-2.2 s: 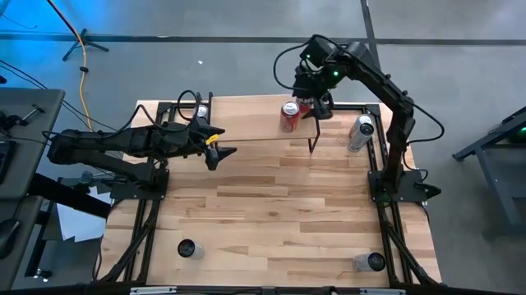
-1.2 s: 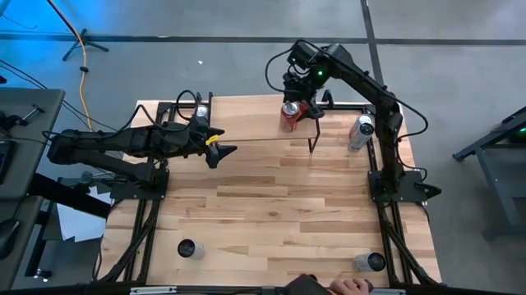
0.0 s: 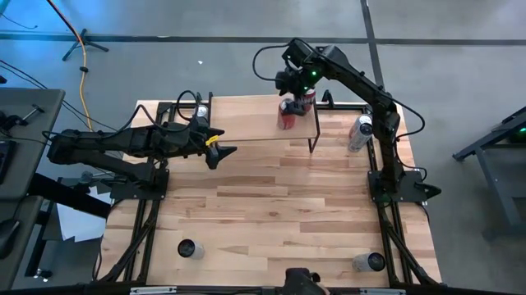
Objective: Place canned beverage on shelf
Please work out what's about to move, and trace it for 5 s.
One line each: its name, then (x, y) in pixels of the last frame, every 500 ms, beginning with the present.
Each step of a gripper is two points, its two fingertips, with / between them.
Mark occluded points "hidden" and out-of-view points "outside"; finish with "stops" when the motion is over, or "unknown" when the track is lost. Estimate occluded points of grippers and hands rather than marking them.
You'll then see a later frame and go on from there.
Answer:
red soda can: (286, 115) (286, 115) (286, 115) (286, 115) (289, 115) (295, 115) (301, 115) stops
robot's right gripper: (281, 115)/(280, 97) (280, 114)/(279, 97) (286, 121)/(285, 104) (286, 121)/(284, 107) (280, 120)/(291, 111) (285, 113)/(301, 109) (292, 109)/(308, 106) (304, 110)/(320, 109) (301, 110)/(317, 108) stops

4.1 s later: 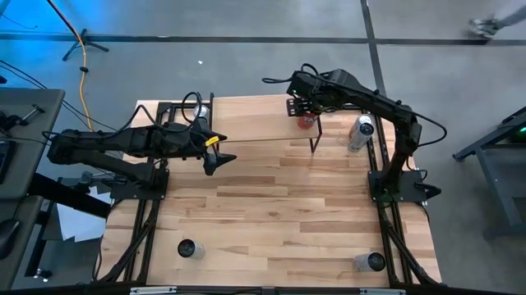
robot's left gripper: (227, 138)/(235, 155) (227, 138)/(235, 155) (227, 138)/(235, 155) (227, 138)/(235, 155) (227, 138)/(235, 155) (227, 138)/(235, 155) (227, 138)/(235, 155) (227, 138)/(234, 155) (227, 139)/(234, 154) (232, 127)/(239, 142) (230, 115)/(238, 128)
robot's right gripper: (301, 110)/(317, 108) (299, 112)/(317, 111) (298, 111)/(315, 110) (297, 110)/(313, 107) (296, 112)/(313, 110) (299, 110)/(316, 109) (301, 114)/(323, 111) (299, 117)/(321, 112) (297, 107)/(318, 100) (314, 89)/(335, 77) (339, 94)/(358, 79)

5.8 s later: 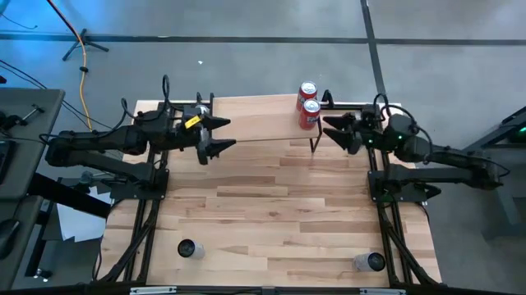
robot's left gripper: (231, 123)/(235, 141) (224, 130)/(227, 146) (221, 127)/(224, 146) (221, 128)/(224, 146) (222, 132)/(225, 148) (206, 200)/(211, 214) (177, 236)/(192, 252) (179, 236)/(192, 254) (181, 237)/(193, 256) (183, 238)/(191, 255) (185, 238)/(189, 249)
robot's right gripper: (323, 128)/(322, 118) (309, 140)/(310, 125) (303, 138)/(305, 128) (303, 140)/(305, 126) (303, 146)/(304, 129) (302, 146)/(304, 130) (302, 148)/(305, 131) (302, 150)/(305, 134) stops

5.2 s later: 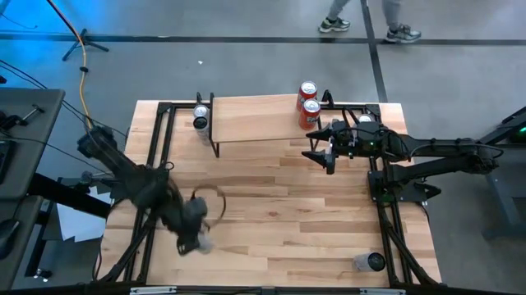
silver can with black top: (198, 241) (234, 149) (245, 123) (243, 120) stops
robot's left gripper: (190, 228)/(194, 239) (216, 140)/(221, 147) (231, 115)/(238, 121) (230, 112)/(238, 118) (228, 113)/(236, 120) (229, 114)/(236, 121) (233, 108)/(241, 115) (233, 103)/(242, 110) (232, 108)/(242, 116) (234, 109)/(246, 120) (230, 96)/(243, 109)
robot's right gripper: (302, 152)/(305, 136) (301, 148)/(305, 137) (274, 152)/(279, 135) (260, 137)/(271, 121) (247, 136)/(258, 121) (251, 122)/(252, 121) stops

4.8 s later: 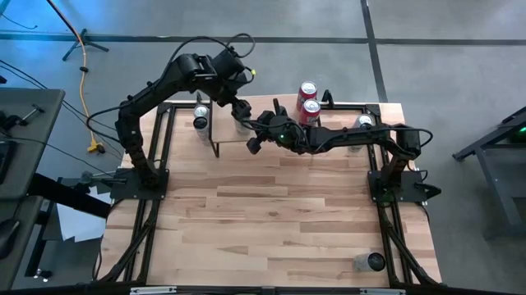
silver can with black top: (242, 117) (242, 117) (242, 117) (242, 117) (242, 117) (242, 117) (244, 115) (246, 112) (248, 108) (261, 111) (266, 112)
robot's left gripper: (234, 101)/(247, 113) (221, 88)/(233, 103) (222, 79)/(230, 97) (224, 106)/(228, 123) (228, 106)/(233, 126) (240, 109)/(241, 127) (248, 109)/(248, 126) (244, 109)/(245, 118) (249, 102)/(255, 110) (259, 105)/(268, 111) (263, 106)/(272, 112)
robot's right gripper: (249, 121)/(249, 121) (262, 122)/(262, 122) (283, 128)/(283, 128) (291, 145)/(291, 145) (289, 151)/(289, 151) (289, 153)/(289, 153) (289, 153)/(290, 153) (290, 153)/(290, 153) (292, 142)/(292, 142) (295, 132)/(295, 132) (295, 131)/(295, 131)

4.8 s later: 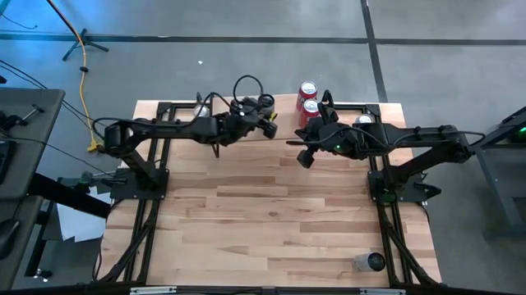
silver can with black top: (265, 111) (267, 113) (267, 113) (265, 113) (265, 113) (265, 113) (265, 113) (265, 113) (265, 113) (274, 112) (283, 111)
robot's left gripper: (263, 106)/(272, 112) (263, 107)/(272, 113) (263, 106)/(274, 114) (259, 100)/(275, 113) (247, 102)/(261, 118) (247, 117)/(252, 135) (256, 100)/(257, 117) (269, 104)/(266, 121) (270, 106)/(267, 118) (273, 104)/(274, 111) (285, 102)/(289, 111)
robot's right gripper: (295, 131)/(295, 131) (295, 132)/(295, 132) (295, 133)/(295, 133) (295, 133)/(295, 133) (295, 132)/(295, 132) (295, 133)/(295, 133) (293, 137)/(293, 137) (293, 139)/(293, 139) (293, 147)/(293, 147) (293, 145)/(294, 144) (303, 134)/(303, 134)

